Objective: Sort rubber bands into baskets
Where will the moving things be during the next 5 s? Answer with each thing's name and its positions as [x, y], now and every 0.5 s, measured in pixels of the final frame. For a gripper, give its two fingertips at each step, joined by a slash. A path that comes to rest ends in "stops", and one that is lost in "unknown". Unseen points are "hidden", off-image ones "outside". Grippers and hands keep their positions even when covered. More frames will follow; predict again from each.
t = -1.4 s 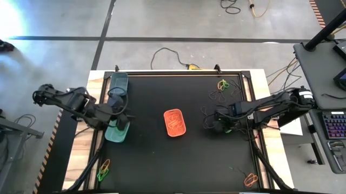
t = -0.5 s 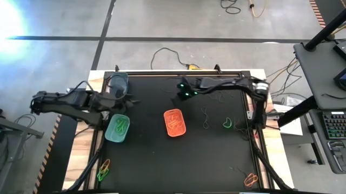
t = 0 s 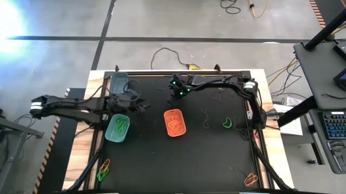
green rubber band: hidden hidden hidden [171, 100] [170, 100] [170, 101] hidden hidden [120, 129] stops
left gripper: [151, 105]/[142, 113] [157, 103]/[150, 110] [163, 100]/[157, 107] [169, 98]/[165, 104] [170, 99]/[167, 103] [171, 101]/[169, 103] [168, 105]/[166, 106] [145, 118]/[143, 119] [123, 129]/[121, 129] stops
right gripper: [169, 101]/[170, 103] [176, 98]/[179, 102] [183, 95]/[187, 100] [190, 92]/[195, 99] [204, 93]/[210, 101] [218, 93]/[224, 104] [223, 103]/[230, 114] [216, 120]/[222, 131] [217, 131]/[214, 143] [216, 133]/[212, 142] [220, 128]/[220, 134]

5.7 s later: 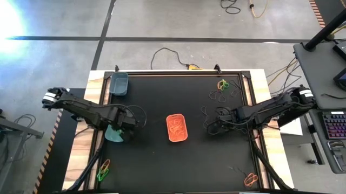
left gripper: [124, 131]/[120, 130] [130, 128]/[122, 128] [134, 126]/[125, 128] [137, 125]/[129, 127] [152, 111]/[147, 116] [163, 103]/[159, 112] [167, 105]/[161, 114] [170, 105]/[166, 111] [155, 114]/[151, 117] [135, 124]/[132, 125] [127, 129]/[123, 128]
right gripper: [223, 125]/[224, 127] [205, 124]/[207, 126] [188, 116]/[189, 118] [170, 108]/[172, 110] [175, 103]/[179, 108] [192, 106]/[198, 115] [198, 109]/[204, 118] [197, 108]/[204, 118] [198, 113]/[205, 123] [199, 118]/[206, 129] [200, 115]/[207, 125]

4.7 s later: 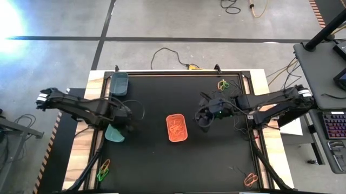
left gripper: [127, 129]/[125, 129] [127, 130]/[122, 128] [127, 130]/[120, 127] [131, 122]/[123, 122] [130, 115]/[122, 119] [127, 111]/[120, 116] [125, 109]/[119, 115] [141, 103]/[133, 113] [156, 100]/[148, 111] [168, 100]/[161, 109] [180, 100]/[175, 108]
right gripper: [199, 121]/[206, 132] [201, 111]/[207, 121] [202, 101]/[208, 109] [210, 87]/[215, 94] [215, 87]/[220, 91] [218, 88]/[221, 90] [214, 94]/[216, 95] [192, 99]/[194, 101] [185, 102]/[188, 105] [189, 103]/[195, 108] [192, 105]/[202, 112]

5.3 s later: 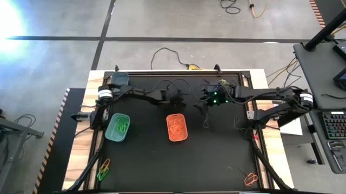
left gripper: [185, 104]/[179, 110] [184, 106]/[180, 110] [181, 109]/[178, 110] [147, 126]/[145, 126] [123, 135]/[121, 135] [123, 133]/[121, 133] [124, 131]/[122, 131] [126, 132]/[120, 130] [130, 128]/[121, 125] [131, 125]/[123, 122] [131, 119]/[124, 120]
right gripper: [195, 106]/[204, 115] [195, 107]/[205, 115] [196, 110]/[205, 118] [202, 112]/[209, 122] [207, 115]/[212, 126] [206, 117]/[212, 129] [206, 115]/[212, 127] [207, 112]/[214, 120] [204, 93]/[210, 100] [212, 85]/[219, 89] [219, 85]/[223, 87]

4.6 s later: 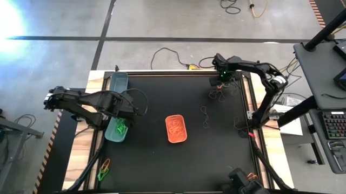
light green rubber band: [224, 84] hidden [224, 97] [186, 99] [170, 103] [164, 105] hidden hidden hidden hidden hidden
left gripper: [131, 124]/[123, 121] [131, 117]/[124, 120] [135, 105]/[126, 112] [146, 105]/[134, 115] [146, 109]/[136, 117] [151, 109]/[143, 117] [163, 107]/[156, 113] [168, 107]/[165, 110] [158, 114]/[156, 115] [143, 122]/[141, 123] [128, 133]/[125, 133]
right gripper: [215, 84]/[223, 86] [220, 86]/[223, 87] [220, 94]/[222, 95] [186, 98]/[187, 100] [171, 103]/[173, 105] [170, 105]/[174, 109] [182, 106]/[188, 112] [189, 107]/[196, 115] [190, 109]/[198, 117] [191, 112]/[199, 121] [192, 119]/[200, 129]

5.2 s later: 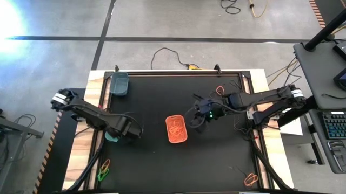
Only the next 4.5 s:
green rubber band: [103, 174] [103, 174] [103, 174] [103, 174] [103, 174] [103, 174] hidden hidden [169, 162] [175, 154]
orange rubber band: [105, 166] [105, 166] [105, 166] [105, 166] [105, 166] [105, 166] hidden hidden [171, 157] [176, 150]
left gripper: [122, 137]/[120, 136] [122, 137]/[120, 136] [131, 140]/[124, 137] [131, 151]/[123, 150] [116, 172]/[109, 174] [108, 171]/[105, 175] [120, 177]/[118, 179] [146, 175]/[144, 177] [168, 158]/[167, 160] [172, 151]/[171, 153]
right gripper: [192, 122]/[201, 133] [193, 126]/[202, 138] [194, 130]/[204, 142] [193, 130]/[204, 142] [193, 130]/[203, 142] [195, 133]/[205, 145] [195, 134]/[205, 146] [196, 135]/[206, 147] [195, 140]/[203, 153] [192, 144]/[197, 162]

